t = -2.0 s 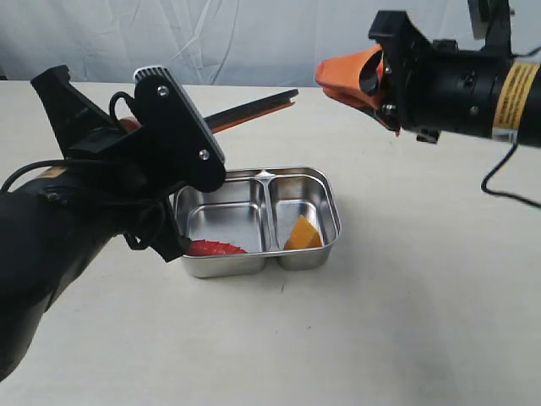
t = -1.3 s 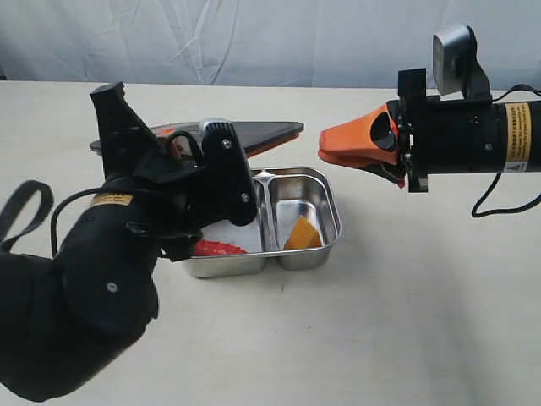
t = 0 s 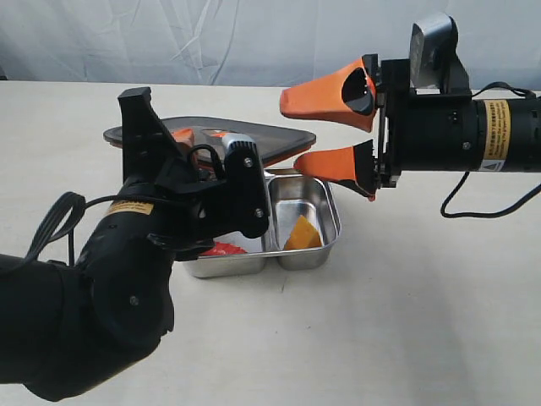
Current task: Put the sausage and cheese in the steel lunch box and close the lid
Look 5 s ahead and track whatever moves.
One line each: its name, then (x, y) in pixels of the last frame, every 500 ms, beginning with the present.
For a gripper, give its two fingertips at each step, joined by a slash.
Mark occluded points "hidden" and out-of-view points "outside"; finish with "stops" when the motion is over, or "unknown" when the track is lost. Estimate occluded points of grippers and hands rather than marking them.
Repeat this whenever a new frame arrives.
translucent lid with orange valve: (210, 141) (207, 142) (204, 143) (202, 142) (200, 142) (198, 152) (197, 161) (197, 160) (229, 165) (261, 170) (281, 171)
robot's left gripper: (186, 133)/(190, 147) (184, 134)/(188, 148) (182, 136)/(187, 149) (183, 133)/(187, 146) (197, 140)/(201, 153) (178, 157)/(183, 170) (185, 186)/(190, 199) (181, 176)/(199, 218) (170, 186)/(191, 228) (150, 171)/(175, 212) (121, 134)/(170, 169)
robot's right gripper: (273, 105)/(295, 163) (246, 130)/(272, 178) (246, 131)/(272, 181) (260, 115)/(276, 151) (264, 120)/(280, 154) (248, 145)/(252, 152) (257, 168)/(263, 173) (268, 176)/(271, 179) (288, 169)/(292, 172) (317, 166)/(319, 169) (341, 168)/(342, 171)

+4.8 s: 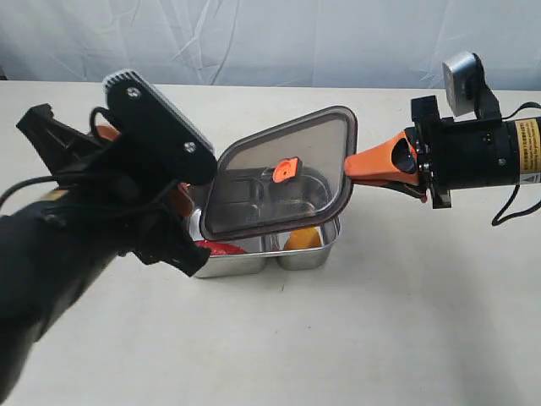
translucent lid with orange valve: (281, 173) (283, 166) (285, 159) (287, 152) (276, 139) (229, 111) (217, 120) (255, 152) (285, 162) (285, 149) (245, 143)
yellow cheese wedge: (303, 235) (304, 232) (304, 230) (305, 225) (307, 217) stops
robot's left gripper: (140, 140)/(183, 178) (88, 159)/(136, 192) (62, 183)/(112, 206) (87, 204)/(132, 218) (114, 220)/(155, 231) (95, 210)/(138, 221) stops
robot's right gripper: (342, 170)/(344, 173) (345, 155)/(346, 158) (348, 148)/(350, 151) (350, 137)/(351, 140) (352, 138)/(353, 141) (281, 111)/(283, 113) (276, 122)/(279, 124) (290, 141)/(292, 142) (343, 155)/(345, 157) (343, 141)/(345, 143) (301, 129)/(303, 129)

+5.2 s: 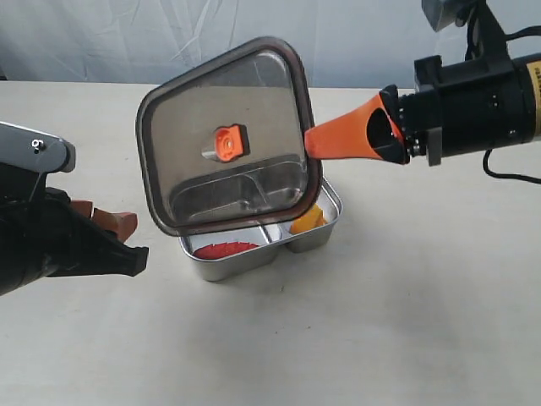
translucent lid with orange valve: (229, 141) (239, 141) (283, 101) (259, 116) (235, 132) (272, 137) (289, 138) (283, 138) (276, 146) (289, 98) (296, 71)
robot's left gripper: (96, 209)/(139, 220) (95, 207)/(138, 219) (91, 206)/(134, 218) (91, 206)/(134, 218) (91, 206)/(134, 218) (90, 205)/(133, 217) (89, 205)/(133, 216) (89, 205)/(132, 216) (107, 190)/(149, 206) (57, 184)/(104, 192) (61, 192)/(108, 198)
robot's right gripper: (300, 146)/(302, 146) (308, 157)/(310, 156) (333, 113)/(337, 113) (320, 66)/(323, 68) (300, 123)/(301, 125) (355, 164)/(356, 166) (352, 135)/(353, 138) (356, 122)/(357, 124) (338, 137)/(340, 139) (342, 102)/(343, 105) (363, 74)/(365, 76)

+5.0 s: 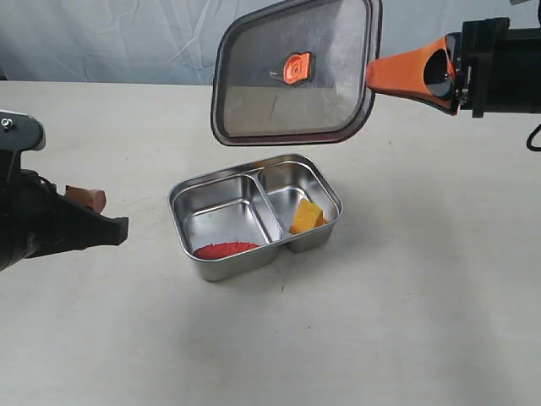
translucent lid with orange valve: (296, 71) (256, 81) (251, 90) (278, 87) (276, 115) (258, 152) (243, 183) (238, 182) (254, 145) (282, 126) (300, 97)
robot's right gripper: (363, 74)/(365, 76) (324, 87)/(327, 88) (319, 107)/(321, 108) (330, 136)/(332, 135) (331, 165)/(333, 165) (262, 244)/(263, 242) (272, 269)/(273, 266) (299, 204)/(300, 203) (340, 115)/(341, 116) (345, 106)/(346, 108) (354, 98)/(355, 99)

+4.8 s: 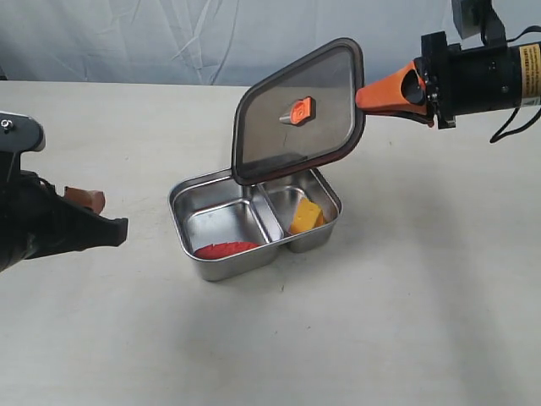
translucent lid with orange valve: (298, 114) (303, 71) (294, 66) (281, 70) (273, 73) (254, 83) (244, 99) (249, 118) (263, 151) (244, 152) (218, 155)
robot's left gripper: (61, 193)/(107, 199) (61, 193)/(107, 199) (71, 177)/(115, 170) (171, 157)/(208, 186) (213, 158)/(236, 208) (195, 132)/(221, 180) (202, 134)/(213, 158) (211, 158)/(218, 178) (226, 162)/(232, 178) (224, 163)/(229, 179) (207, 159)/(213, 174)
robot's right gripper: (354, 100)/(356, 102) (358, 57)/(360, 59) (356, 86)/(357, 88) (339, 25)/(339, 29) (335, 63)/(336, 66) (314, 62)/(314, 66) (304, 91)/(304, 95) (307, 105)/(308, 108) (307, 98)/(332, 146) (303, 106)/(339, 159) (313, 125)/(357, 169)

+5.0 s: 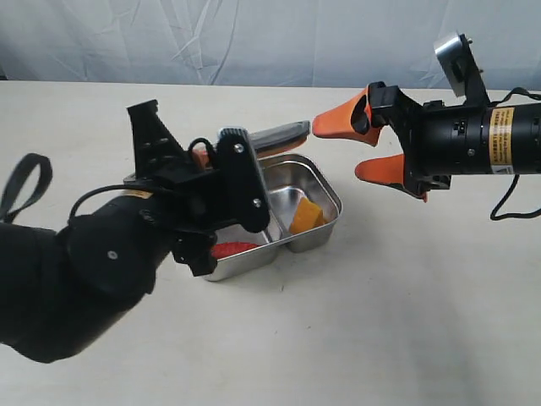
translucent lid with orange valve: (218, 155) (217, 160) (216, 165) (217, 168) (213, 169) (195, 168) (197, 178) (200, 188) (202, 196) stops
steel lunch box: (254, 217) (254, 217) (254, 217) (254, 217) (245, 219) (222, 222) stops
yellow cheese wedge: (307, 217) (307, 217) (307, 217) (307, 217) (297, 222) (273, 235) (268, 239) hidden hidden hidden hidden
robot's left gripper: (207, 159)/(213, 174) (201, 168)/(207, 182) (192, 163)/(198, 177) (205, 167)/(211, 181) (211, 171)/(217, 184) (201, 165)/(207, 179) (204, 183)/(210, 197) (207, 201)/(212, 214) (201, 212)/(206, 226) stops
robot's right gripper: (313, 125)/(357, 169) (310, 168)/(358, 192) (343, 179)/(347, 181) (361, 203)/(361, 203) (338, 202)/(338, 203) (281, 234)/(281, 234) (332, 169)/(332, 169) (336, 168)/(336, 168) (330, 166)/(346, 181) (308, 178)/(320, 201) (257, 184)/(272, 205)

